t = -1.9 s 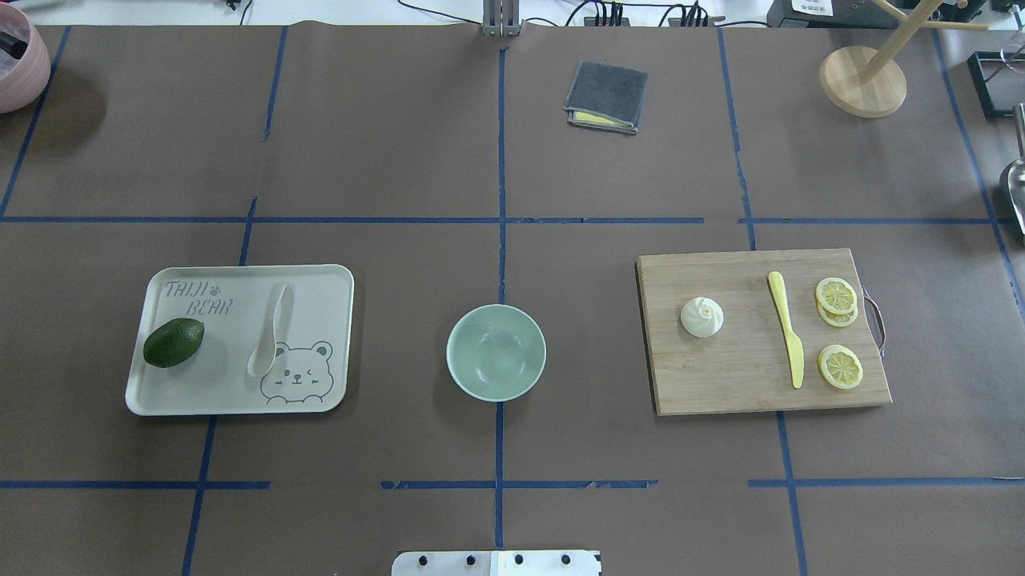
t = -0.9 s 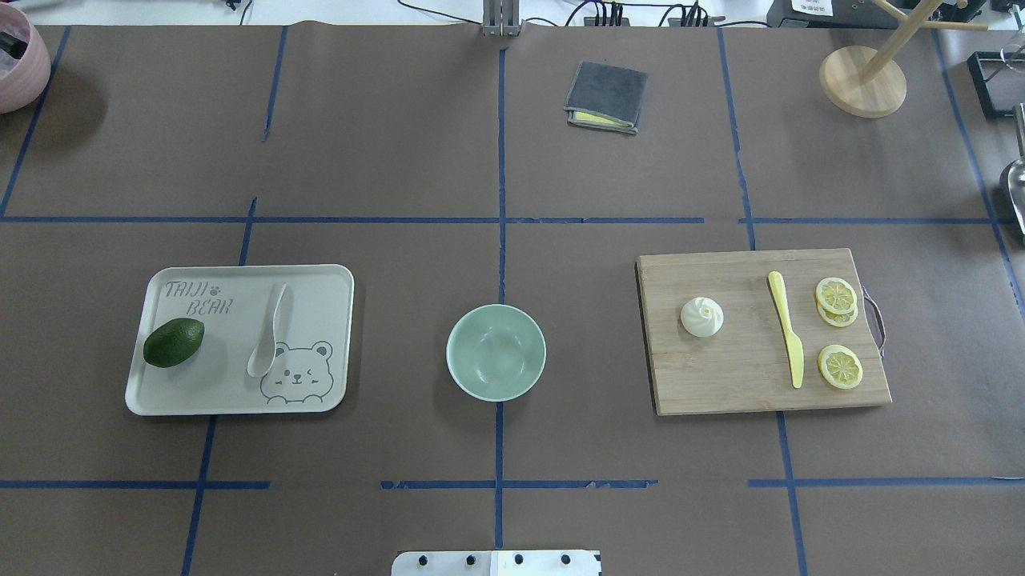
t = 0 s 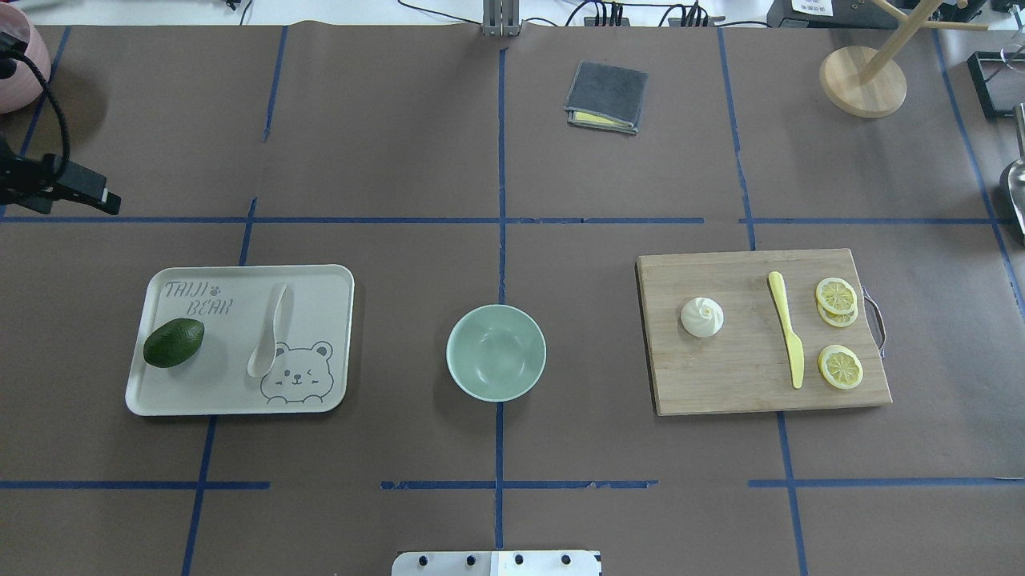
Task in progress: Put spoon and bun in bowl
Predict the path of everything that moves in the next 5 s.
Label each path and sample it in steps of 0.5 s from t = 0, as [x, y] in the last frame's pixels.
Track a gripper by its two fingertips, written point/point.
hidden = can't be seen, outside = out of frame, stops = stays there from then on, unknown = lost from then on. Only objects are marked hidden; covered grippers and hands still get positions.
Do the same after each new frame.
robot's left gripper: [53, 207]/[116, 208] [152, 258]/[215, 253] [218, 288]/[279, 283] [233, 302]/[290, 297] [239, 311]/[291, 308] [250, 313]/[294, 310] [255, 314]/[290, 312] [260, 314]/[286, 312] [262, 315]/[284, 314] stops
robot's right gripper: outside outside [983, 173]/outside [934, 177]/[996, 188] [908, 180]/[970, 192] [893, 184]/[955, 196] [887, 187]/[949, 199] [886, 188]/[948, 200] [886, 188]/[948, 200] [885, 189]/[947, 200] [862, 204]/[925, 213]

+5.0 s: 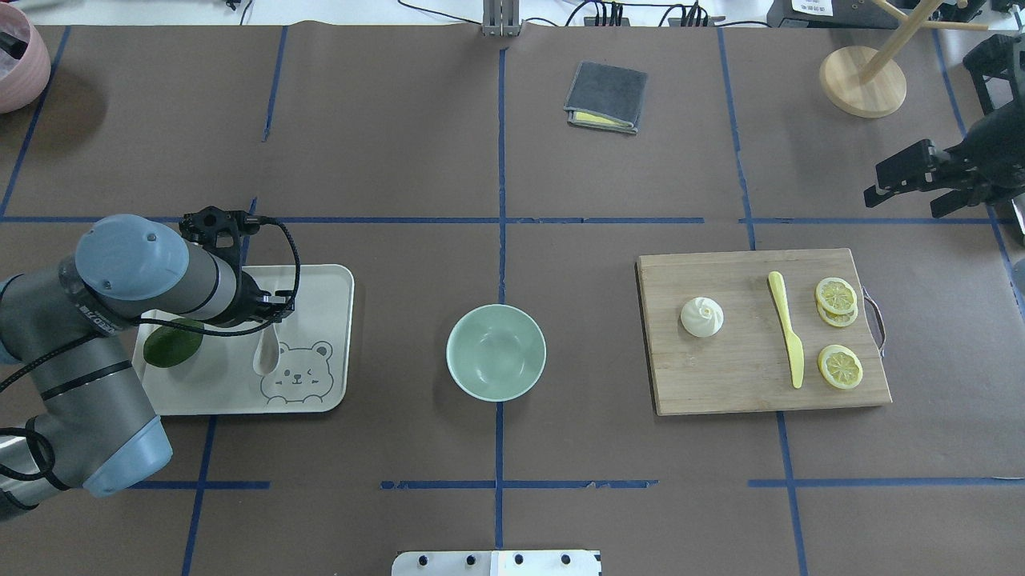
white ceramic spoon: [267, 330] [259, 306] [254, 286] [251, 276] [253, 275] [286, 282] [337, 293] [387, 304] [427, 315] [463, 327] [490, 336]
white steamed bun: [702, 317] [702, 317] [702, 317] [702, 317] [702, 317] [703, 309] [704, 298] [706, 287] [706, 278] [706, 271] [688, 271]
robot's left gripper: [267, 315]/[278, 314] [259, 290]/[271, 289] [251, 263]/[263, 261] [251, 257]/[263, 256] [251, 257]/[263, 255] [256, 259]/[267, 258] [283, 249]/[294, 247] [377, 281]/[388, 276] [457, 317]/[468, 313] [471, 320]/[483, 315] [433, 305]/[486, 283]
robot's right gripper: [862, 204]/[924, 213] [782, 235]/[845, 244] [693, 286]/[753, 292] [675, 311]/[734, 315] [675, 314]/[730, 317] [685, 310]/[723, 312] [699, 298]/[712, 299] [699, 278]/[714, 280] [701, 263]/[716, 265] [701, 260]/[716, 263] [688, 255]/[703, 258]

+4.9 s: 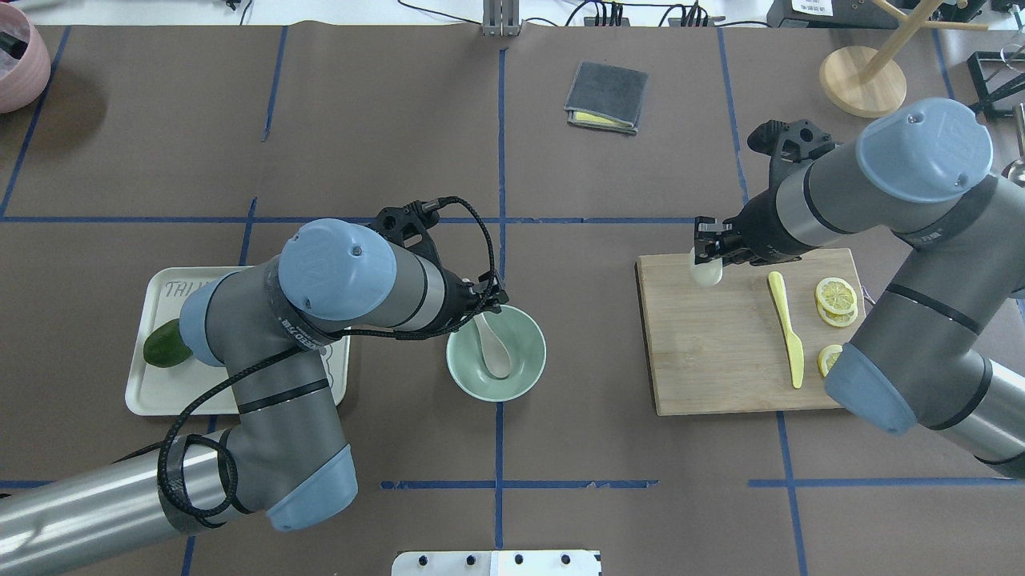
white steamed bun: [706, 266] [635, 287] [563, 309] [513, 330] [516, 347] [517, 357] stops
robot's left gripper: [448, 316]/[493, 296] [369, 263]/[434, 246] [251, 209]/[321, 205] [128, 162]/[202, 171] [9, 115]/[89, 137] outside outside outside outside stops
robot's right gripper: [695, 257]/[710, 260] [634, 257]/[649, 261] [543, 288]/[558, 293] [502, 316]/[525, 323] [483, 314]/[537, 330] [511, 284]/[574, 304] [658, 221]/[725, 231] [831, 196]/[897, 194] [968, 181]/outside outside outside

